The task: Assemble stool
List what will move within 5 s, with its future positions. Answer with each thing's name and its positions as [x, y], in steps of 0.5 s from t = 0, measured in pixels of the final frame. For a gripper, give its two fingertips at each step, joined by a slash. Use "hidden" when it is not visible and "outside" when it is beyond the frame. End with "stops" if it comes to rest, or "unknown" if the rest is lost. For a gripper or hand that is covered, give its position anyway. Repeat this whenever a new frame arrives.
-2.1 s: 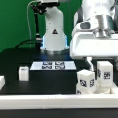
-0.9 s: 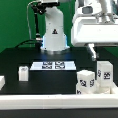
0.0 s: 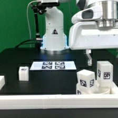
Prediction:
white stool leg: [105, 75] [105, 75] [105, 75] [104, 75] [104, 75] [104, 75] [104, 76] [103, 76] [105, 77] stops
white stool leg: [87, 82] [87, 82] [86, 82] [86, 82] [86, 82] [85, 81] [83, 80] [81, 79] [81, 78] stops
gripper: [94, 65]/[115, 64] [93, 66]/[114, 65] [96, 68]/[117, 66] [99, 69]/[112, 68] [100, 69]/[111, 69] [99, 69]/[111, 69] [98, 69]/[109, 70] [98, 69]/[107, 70] [97, 68]/[110, 70] [97, 64]/[115, 66] [95, 64]/[117, 64]

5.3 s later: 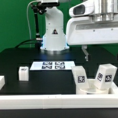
white stool leg: [105, 77] [105, 77] [105, 77] [105, 77] [105, 77] [105, 77] [103, 78] [101, 78] [98, 78] [96, 79] [95, 79]
white stool leg: [80, 78] [80, 78] [80, 78] [80, 78] [80, 78] [80, 78] [79, 78] [77, 77] [76, 77] stops
round white stool seat: [92, 89] [92, 89] [92, 89] [92, 89] [92, 89] [92, 89] [91, 89] [90, 89] [89, 89] stops
gripper: [92, 60]/[116, 60] [91, 61]/[112, 60] [92, 61]/[107, 59] [96, 63]/[101, 61] [98, 65]/[97, 62] [108, 74]/[103, 68] [106, 74]/[103, 70] [104, 73]/[103, 70] [93, 74]/[98, 71] [91, 73]/[100, 72] [88, 73]/[100, 73]

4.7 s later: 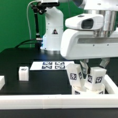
white stool leg: [95, 79] [95, 79] [93, 80] [95, 80] [100, 80] [104, 79] [102, 80] stops
white stool leg: [75, 76] [76, 76] [76, 76] [78, 77] [80, 78] [83, 80] stops
round white stool seat: [88, 89] [89, 89] [89, 89] [91, 89] [93, 89] stops
gripper: [89, 73]/[99, 72] [89, 73]/[101, 73] [88, 73]/[101, 74] [91, 73]/[102, 75] [98, 73]/[106, 76] [105, 73]/[108, 76] [107, 73]/[107, 76] [107, 65]/[111, 70] [104, 64]/[114, 69] [99, 63]/outside [95, 63]/outside

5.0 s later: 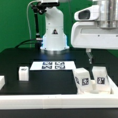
white stool leg: [101, 80] [101, 80] [101, 80] [101, 80] [101, 80] [101, 80] [100, 80] [98, 80] [98, 81] [100, 81] [102, 81]
white stool leg: [83, 81] [83, 81] [83, 81] [83, 81] [83, 81] [82, 80] [80, 79] [77, 78] [77, 78] [78, 78] [80, 78]
round white stool seat: [94, 90] [94, 90] [94, 90] [94, 90] [94, 90] [94, 90] [92, 90] [91, 90] [91, 90] [92, 90] [94, 90]
gripper: [95, 63]/outside [94, 64]/[117, 64] [98, 65]/[113, 62] [100, 67]/[107, 63] [100, 73]/[104, 67] [99, 74]/[102, 71] [96, 73]/[103, 71] [93, 73]/[104, 72] [92, 72]/[105, 73] [95, 72]/[106, 74] [99, 72]/[107, 75]

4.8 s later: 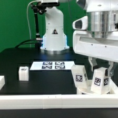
white stool leg: [101, 81] [102, 81] [103, 81] stops
gripper: [97, 72]/[107, 75] [100, 72]/[107, 75] [102, 72]/[106, 75] [100, 62]/[112, 69] [98, 62]/[115, 67] [93, 63]/[117, 65] [92, 65]/[116, 64] [93, 66]/[113, 63] [94, 67]/[107, 63] [100, 69]/[102, 63] [105, 74]/[98, 67]

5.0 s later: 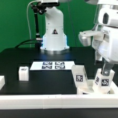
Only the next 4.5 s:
white stool leg: [103, 81] [103, 81] [101, 81] [97, 82] [94, 82] [95, 82] [93, 82] [91, 82] [88, 82] [85, 81]
white stool leg: [80, 78] [80, 78] [79, 77] [77, 76] [79, 75] [84, 74] [85, 74] [86, 73] [88, 73] [91, 72]
round white stool seat: [94, 90] [94, 90] [92, 90] [90, 89] [91, 90] [93, 90] stops
gripper: [105, 74]/[98, 67] [102, 79]/[95, 71] [99, 77]/[95, 73] [90, 76]/[92, 72] [87, 76]/[93, 73] [87, 74]/[96, 73] [87, 73]/[98, 73] [86, 74]/[98, 75] [87, 73]/[98, 76] [86, 72]/[94, 76]

